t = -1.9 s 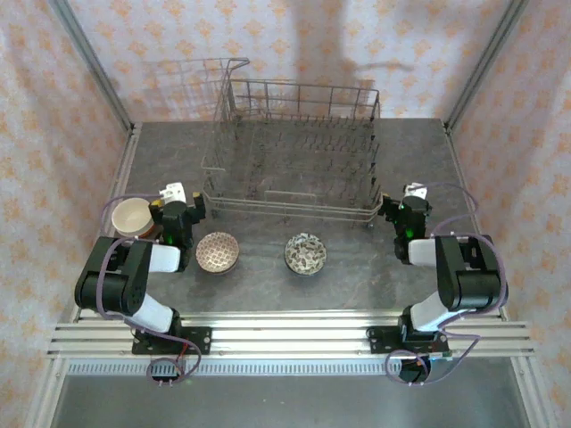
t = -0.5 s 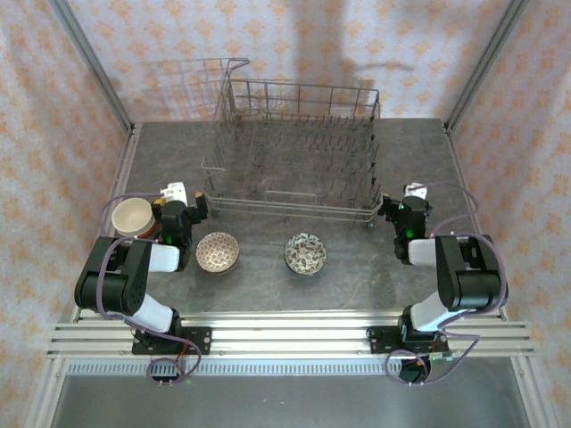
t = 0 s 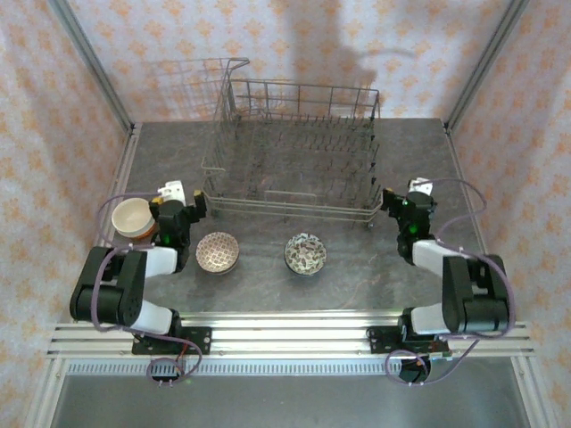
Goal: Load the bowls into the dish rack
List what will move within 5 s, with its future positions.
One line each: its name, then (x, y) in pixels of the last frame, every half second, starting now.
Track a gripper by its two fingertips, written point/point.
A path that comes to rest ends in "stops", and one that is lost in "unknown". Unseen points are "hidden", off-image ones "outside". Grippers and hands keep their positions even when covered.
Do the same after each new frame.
robot's left gripper: (162, 198)/(194, 192) (138, 184)/(174, 174) (196, 212)/(218, 212) (248, 239)/(269, 246) (269, 242)/(290, 245) (277, 251)/(297, 250) (279, 257)/(296, 256) (280, 253)/(295, 252) (284, 254)/(293, 254) (285, 254)/(289, 254) (286, 253)/(286, 253)
robot's right gripper: (391, 191)/(421, 199) (404, 178)/(435, 188) (369, 210)/(390, 214) (343, 240)/(360, 241) (333, 243)/(347, 244) (329, 247)/(342, 248) (328, 249)/(337, 250) (328, 250)/(335, 250) (328, 250)/(334, 250) (327, 249)/(334, 250) (327, 245)/(339, 245)

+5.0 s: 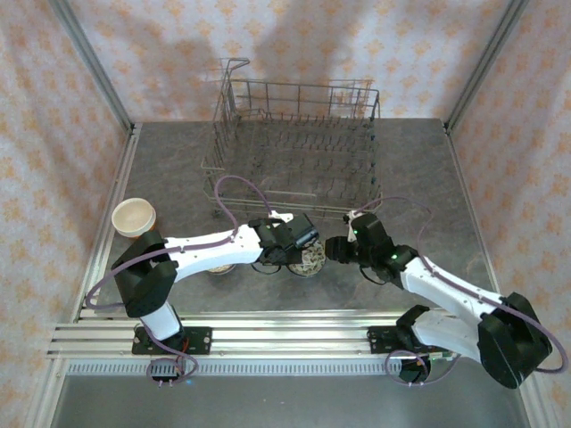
red bowl with black-and-white floral inside: (305, 256) (308, 253) (319, 246) (331, 237) (342, 228) (348, 223) (351, 221) (352, 220) (352, 219) hidden hidden
robot's left gripper: (286, 253)/(286, 253) (289, 250)/(289, 250) (299, 242)/(299, 242) (314, 226)/(314, 226) (329, 222)/(329, 222) (337, 214)/(337, 214) (337, 214)/(337, 214) (337, 211)/(338, 211) (325, 192)/(344, 197) (256, 141)/(280, 141) (212, 144)/(236, 139)
robot's right gripper: (327, 245)/(339, 245) (330, 245)/(344, 245) (338, 236)/(356, 234) (348, 234)/(367, 233) (357, 226)/(375, 226) (362, 224)/(375, 225) (365, 223)/(373, 224) (370, 220)/(375, 221) (372, 217)/(377, 218) (377, 183)/(380, 183) (374, 147)/(377, 148)

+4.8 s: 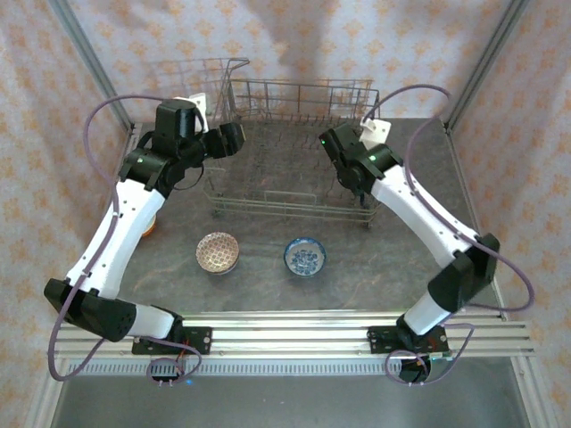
red bowl with black-and-white floral inside: hidden hidden (364, 149) (367, 152) (366, 159) (362, 159) (359, 159) (358, 161) (355, 165) (353, 170) (351, 173)
robot's left gripper: (214, 137)/(238, 132) (210, 150)/(233, 145) (211, 154)/(234, 150) (212, 159)/(235, 155) stops
robot's right gripper: (374, 156)/(377, 157) (377, 148)/(379, 149) (372, 149)/(373, 150) (380, 153)/(382, 154) (377, 160)/(379, 161) (372, 160)/(374, 161) (368, 161)/(370, 161) (367, 162)/(368, 162) (364, 163)/(366, 163) (359, 172)/(361, 172) (358, 172)/(361, 172)

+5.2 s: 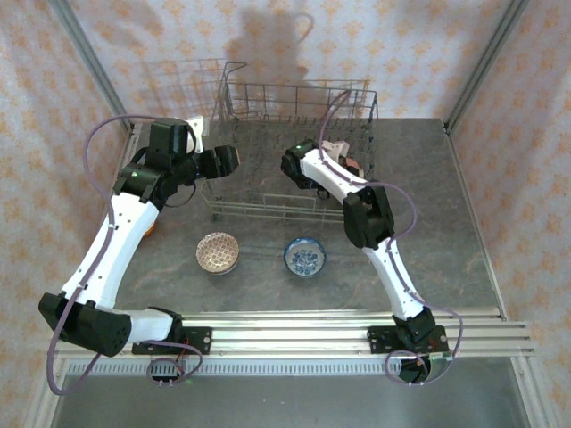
robot's left gripper: (211, 160)/(234, 156) (211, 160)/(234, 156) (213, 159)/(235, 155) (213, 158)/(236, 155) (213, 159)/(236, 155) (227, 184)/(250, 184) (254, 238)/(274, 239) (269, 249)/(289, 249) (277, 258)/(296, 258) (285, 261)/(297, 260) (288, 261)/(295, 261)
robot's right gripper: (354, 177)/(359, 177) (350, 176)/(363, 175) (345, 175)/(364, 173) (338, 171)/(358, 171) (332, 162)/(355, 163) (341, 152)/(368, 155) (367, 190)/(393, 195) (369, 206)/(393, 211) (370, 209)/(394, 214) stops

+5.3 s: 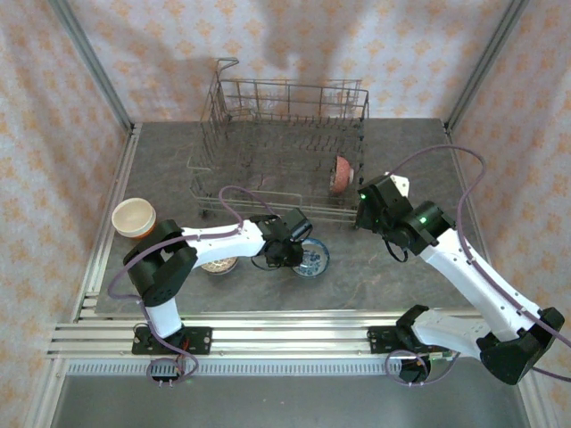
blue-and-white floral bowl: (309, 258) (312, 247) (316, 238) (321, 230) (326, 223) (329, 221) (332, 220) (338, 212) (338, 172) hidden (332, 139)
robot's left gripper: (291, 261)/(295, 261) (294, 253)/(296, 253) (303, 228)/(305, 227) (303, 226)/(305, 226) (307, 222)/(309, 222) (314, 222)/(316, 222) (315, 221)/(317, 221) (311, 204)/(329, 205) (248, 162)/(274, 161) (195, 156)/(221, 151) (194, 164)/(220, 159)
robot's right gripper: (367, 212)/(391, 217) (365, 216)/(385, 221) (350, 223)/(365, 226) (348, 221)/(364, 225) (342, 221)/(355, 224) (347, 221)/(353, 222) (350, 222)/(353, 222) (359, 219)/(361, 220) (365, 170)/(367, 170) (354, 136)/(356, 136) (344, 141)/(345, 141)

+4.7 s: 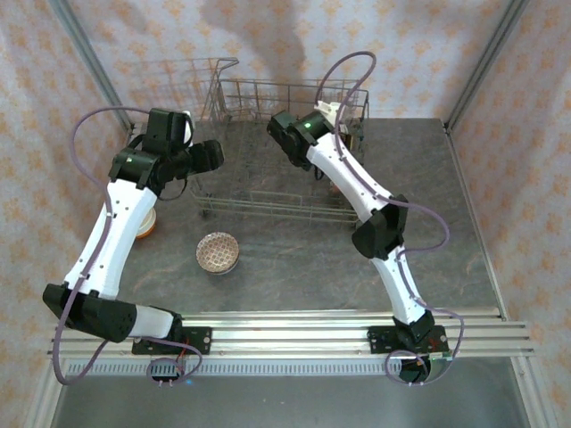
wire dish rack: (281, 152) (281, 152) (281, 152) (285, 153) (290, 153) (303, 153) (312, 153) stops
red bowl with black-and-white floral inside: (341, 175) (341, 175) (341, 175) hidden hidden hidden (375, 169) stops
blue-and-white floral bowl: hidden (332, 139) (331, 139) (338, 139) (345, 140) (362, 137) (373, 138) (370, 141) (363, 148) (356, 154) (357, 153)
robot's left gripper: (190, 159)/(216, 153) (188, 163)/(214, 159) (188, 166)/(212, 162) (191, 160)/(215, 158) (202, 163)/(227, 164) (224, 173)/(249, 176) (234, 177)/(258, 180) (222, 166)/(248, 168) (205, 163)/(231, 161) (203, 168)/(229, 166) (202, 169)/(229, 167)
robot's right gripper: (347, 138)/(349, 139) (343, 140)/(344, 140) (342, 140)/(343, 141) (342, 141)/(343, 141) (347, 144)/(348, 145) (374, 137)/(376, 138) (387, 135)/(388, 135) (381, 139)/(382, 139) (379, 144)/(380, 144) (366, 149)/(367, 149) (366, 146)/(367, 146)

